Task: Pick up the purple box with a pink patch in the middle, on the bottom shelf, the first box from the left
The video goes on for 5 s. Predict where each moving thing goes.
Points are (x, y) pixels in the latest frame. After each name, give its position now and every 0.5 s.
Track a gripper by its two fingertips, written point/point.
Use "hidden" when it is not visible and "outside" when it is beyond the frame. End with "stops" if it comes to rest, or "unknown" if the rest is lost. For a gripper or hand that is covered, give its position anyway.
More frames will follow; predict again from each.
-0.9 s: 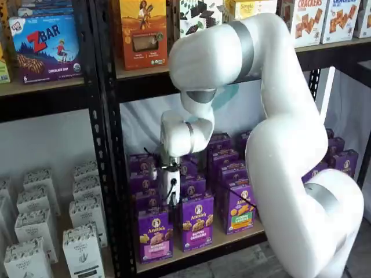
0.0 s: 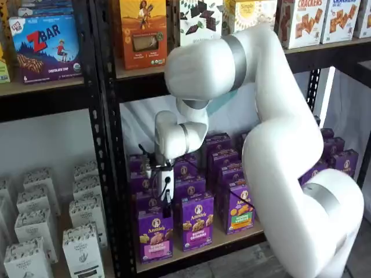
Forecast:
purple box with pink patch: (155, 236) (155, 236) (155, 236) (155, 236) (155, 236) (155, 236) (156, 237) (157, 238) (158, 239) (160, 240) (166, 243)
robot gripper: (167, 218)/(164, 209) (165, 222)/(162, 212) (164, 227)/(161, 217) (164, 231)/(161, 220) (164, 231)/(161, 222) (164, 231)/(162, 223) (164, 231)/(162, 225) (165, 231)/(163, 225) (167, 231)/(165, 226) (169, 231)/(167, 226) (174, 232)/(173, 227)

